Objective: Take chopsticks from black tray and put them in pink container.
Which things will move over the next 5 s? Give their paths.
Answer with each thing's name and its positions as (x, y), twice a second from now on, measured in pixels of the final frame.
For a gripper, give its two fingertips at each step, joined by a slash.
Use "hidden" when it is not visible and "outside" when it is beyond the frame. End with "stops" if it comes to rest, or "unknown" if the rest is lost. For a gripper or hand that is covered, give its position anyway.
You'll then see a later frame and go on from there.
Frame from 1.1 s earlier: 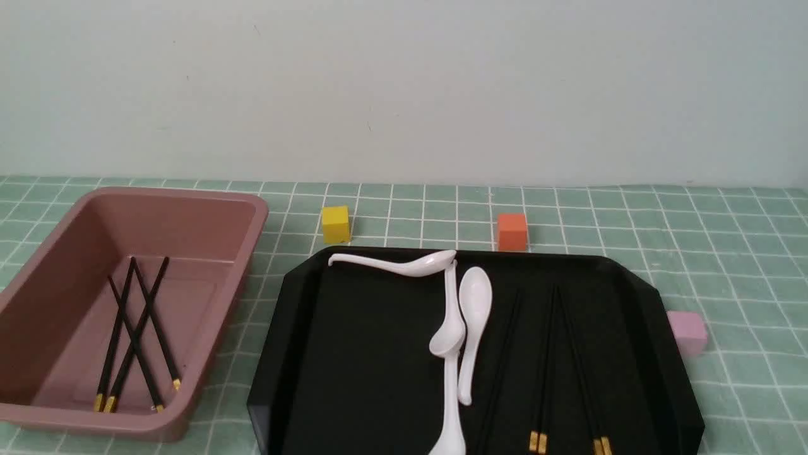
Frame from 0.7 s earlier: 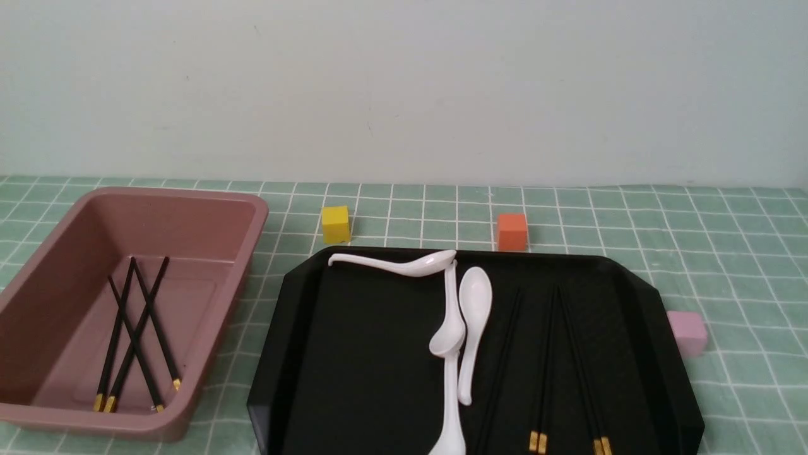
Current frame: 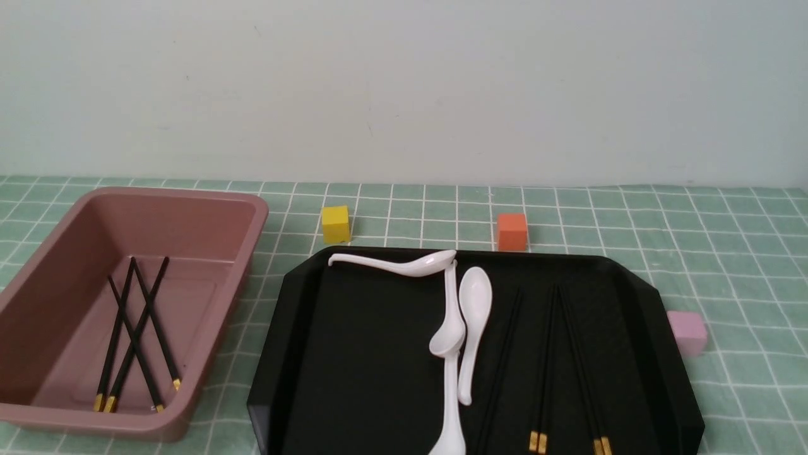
black chopstick with gold end: (497, 374) (497, 374) (497, 374) (497, 374) (497, 374) hidden hidden hidden hidden hidden (111, 221)
black chopstick with gold end: (502, 374) (502, 374) (502, 374) (502, 374) (502, 374) hidden hidden hidden hidden hidden (116, 224)
robot's right gripper: outside outside outside outside outside (530, 386)/(563, 384) (477, 417)/(517, 417) (472, 428)/(510, 432) (507, 439)/(520, 439) (492, 355)/(507, 355) (175, 260)/(190, 261)

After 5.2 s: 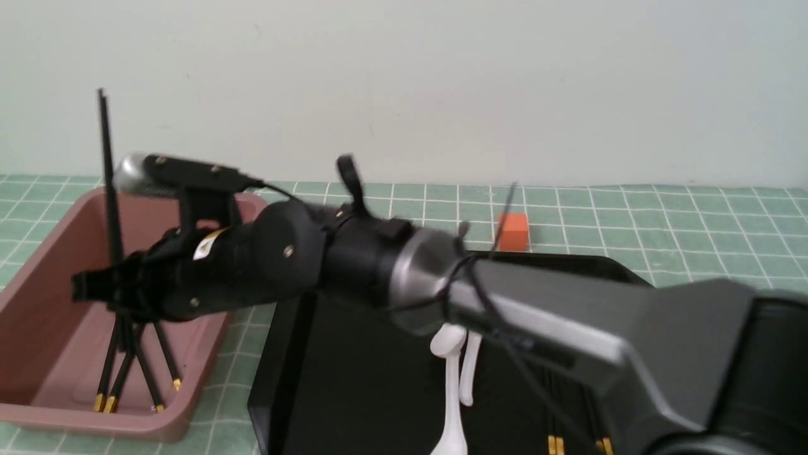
black chopstick with gold end: (111, 221) (96, 284) (93, 331) stops
black chopstick with gold end: (116, 224) (138, 286) (172, 331) stops
black chopstick with gold end: (157, 325) (168, 324) (179, 324) stops
robot's right gripper: (116, 296)/(131, 295) (95, 337)/(127, 326) (270, 200)/(271, 200) (660, 156)/(661, 156) (642, 436)/(643, 434) outside outside outside outside stops

